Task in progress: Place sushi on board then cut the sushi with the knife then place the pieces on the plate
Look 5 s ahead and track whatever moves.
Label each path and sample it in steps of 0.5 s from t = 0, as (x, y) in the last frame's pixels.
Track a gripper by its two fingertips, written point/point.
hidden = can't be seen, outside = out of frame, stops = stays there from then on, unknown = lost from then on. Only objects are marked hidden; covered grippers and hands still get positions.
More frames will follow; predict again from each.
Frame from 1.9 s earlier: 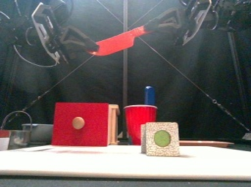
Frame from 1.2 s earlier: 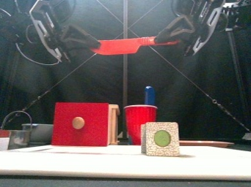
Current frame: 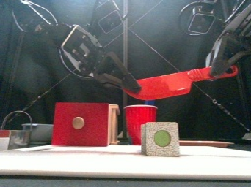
red plastic knife: (175, 83) (175, 94) (175, 101) (175, 105) (174, 109) (174, 110) (174, 110) (174, 110) (173, 111) (172, 111) (170, 118)
robot's left gripper: (137, 87)/(136, 85) (136, 92)/(135, 92) (135, 99)/(134, 99) (135, 102)/(133, 102) (135, 104)/(133, 103) (134, 105)/(132, 105) (133, 104)/(132, 104) (133, 104)/(132, 104) (133, 105)/(131, 104) (132, 105)/(131, 104) (132, 110)/(130, 110)
robot's right gripper: (214, 65)/(211, 68) (217, 81)/(214, 84) (218, 87)/(215, 90) (218, 93)/(215, 96) (216, 95)/(213, 98) (216, 98)/(213, 101) (216, 96)/(213, 99) (215, 97)/(212, 99) (215, 99)/(212, 101) (211, 99)/(208, 101) (211, 105)/(209, 107)

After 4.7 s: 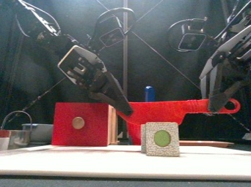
red plastic knife: (171, 111) (169, 122) (167, 130) (166, 132) (164, 113) (166, 99) (167, 105) (166, 107) (166, 115) (165, 125) (164, 121)
robot's left gripper: (132, 105)/(130, 104) (131, 114)/(129, 114) (126, 124)/(123, 125) (124, 126)/(122, 127) (127, 110)/(125, 109) (128, 95)/(126, 94) (127, 101)/(125, 99) (127, 100)/(125, 99) (128, 101)/(125, 100) (124, 121)/(121, 121) (127, 102)/(124, 101)
robot's right gripper: (211, 99)/(208, 101) (211, 109)/(208, 111) (210, 119)/(207, 120) (211, 124)/(208, 125) (205, 97)/(202, 99) (206, 81)/(203, 84) (211, 88)/(208, 91) (209, 90)/(205, 92) (209, 98)/(206, 100) (213, 121)/(209, 123) (209, 104)/(205, 106)

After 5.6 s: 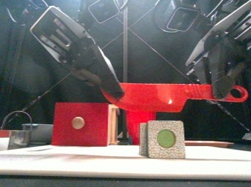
red plastic knife: (166, 96) (167, 103) (168, 108) (169, 126) (172, 127) (165, 108) (159, 107) (159, 109) (158, 120) (157, 124) (157, 105)
robot's left gripper: (127, 87)/(124, 85) (126, 99)/(123, 96) (126, 99)/(123, 97) (124, 121)/(121, 120) (126, 118)/(123, 117) (127, 94)/(124, 91) (124, 100)/(121, 99) (123, 101)/(120, 99) (122, 107)/(119, 106) (119, 120)/(116, 119) (123, 95)/(120, 92)
robot's right gripper: (210, 83)/(206, 86) (213, 89)/(209, 91) (217, 89)/(213, 92) (221, 117)/(216, 119) (225, 119)/(220, 120) (206, 91)/(202, 93) (198, 95)/(195, 97) (200, 95)/(197, 97) (201, 102)/(197, 103) (201, 115)/(198, 116) (199, 94)/(195, 96)

